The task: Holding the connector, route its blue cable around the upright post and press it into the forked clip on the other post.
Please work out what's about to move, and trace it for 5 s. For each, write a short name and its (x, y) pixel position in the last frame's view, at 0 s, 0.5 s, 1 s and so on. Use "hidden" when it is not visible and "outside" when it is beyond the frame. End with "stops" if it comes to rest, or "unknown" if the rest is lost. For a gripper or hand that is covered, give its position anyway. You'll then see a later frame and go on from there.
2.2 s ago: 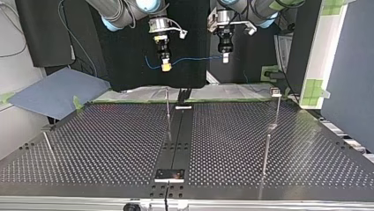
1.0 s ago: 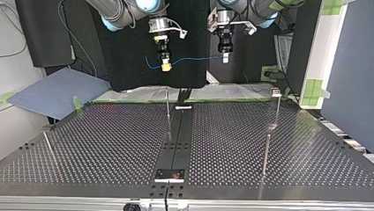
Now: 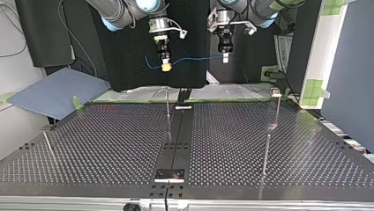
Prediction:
robot's right gripper: (167, 67) (167, 67) (167, 67) (167, 67) (167, 67) (167, 67) (167, 67) (173, 59) (173, 59) (173, 59) (172, 63)

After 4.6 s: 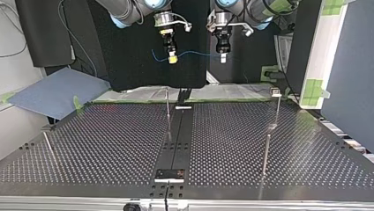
blue cable: (200, 55) (201, 59) (203, 75) (205, 90) (210, 102) (228, 115) (231, 123) (229, 130) (226, 135) (226, 141) (228, 144)
robot's left gripper: (223, 61) (227, 59) (232, 71) (243, 88) (265, 107) (303, 129) (318, 148) (298, 144) (295, 152) (291, 157) (281, 155)
robot's right gripper: (173, 59) (171, 67) (170, 86) (167, 102) (162, 108) (170, 117) (173, 124) (172, 131) (170, 135) (169, 140) (172, 143)

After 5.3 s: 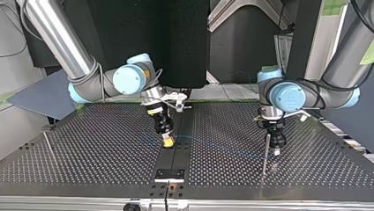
blue cable: (227, 143) (227, 140) (226, 135) (222, 129) (220, 126) (218, 120) (216, 115) (215, 110) (216, 108) (218, 107) (219, 107)
robot's right gripper: (170, 139) (168, 131) (167, 121) (160, 112) (151, 103) (141, 95) (136, 83) (136, 67) (139, 66) (142, 60) (141, 62)

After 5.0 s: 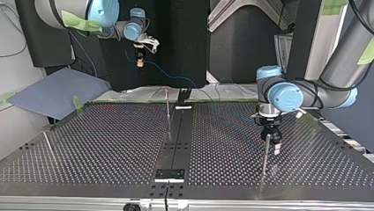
robot's left gripper: (273, 149) (274, 147) (275, 146) (273, 147) (267, 143) (272, 130) (282, 111) (297, 123) (317, 137) (313, 142) (279, 138)
robot's right gripper: (141, 62) (138, 71) (133, 77) (130, 76) stops

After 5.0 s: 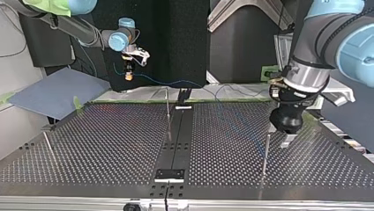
robot's left gripper: (279, 138) (278, 136) (286, 129) (296, 124) (295, 124) (279, 122) (254, 111) (230, 95) (226, 98) (237, 112) (242, 121)

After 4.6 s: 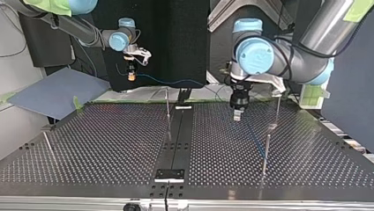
robot's left gripper: (239, 115) (242, 123) (249, 129) (252, 133) (246, 131) (246, 138) (238, 139) (223, 127) (220, 119) (217, 114) (233, 121)

